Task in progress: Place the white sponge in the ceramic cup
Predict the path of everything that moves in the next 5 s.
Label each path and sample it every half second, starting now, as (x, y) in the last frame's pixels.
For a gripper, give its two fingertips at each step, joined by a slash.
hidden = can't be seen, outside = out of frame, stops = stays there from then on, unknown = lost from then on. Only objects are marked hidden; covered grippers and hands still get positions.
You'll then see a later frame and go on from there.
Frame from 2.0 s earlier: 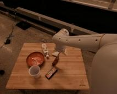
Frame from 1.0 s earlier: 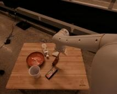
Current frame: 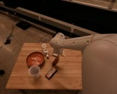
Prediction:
robot's right gripper: (63, 57)/(51, 54) (62, 58)/(51, 55) (61, 58)/(50, 56) (60, 59)/(50, 57) (59, 60)/(49, 57) (58, 60)/(50, 58) (58, 60)/(51, 58) (55, 57)/(53, 57) (56, 56)/(53, 55) (59, 53)/(50, 50) (60, 51)/(50, 49)

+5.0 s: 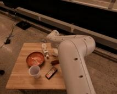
white sponge: (56, 53) (56, 53) (57, 53) (57, 54) (57, 54) (57, 54) (57, 54) stops
robot's right gripper: (60, 51)/(50, 49) (60, 52)/(51, 49) (61, 53)/(52, 50) (59, 53)/(55, 52) (57, 52)/(56, 52) (57, 51)/(57, 51) (59, 52)/(55, 51) (60, 53)/(55, 51) (60, 53)/(55, 51) (61, 53)/(54, 51) (60, 53)/(53, 51)

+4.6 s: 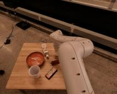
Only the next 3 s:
white sponge: (58, 55) (58, 55) (58, 55) (58, 55) (57, 55) (59, 54) (62, 54)
robot's right gripper: (61, 53)/(54, 51) (60, 53)/(53, 51) (61, 52)/(52, 50) (62, 55)/(53, 53) (60, 55)/(56, 54) (58, 54)/(58, 54) (61, 52)/(61, 52)

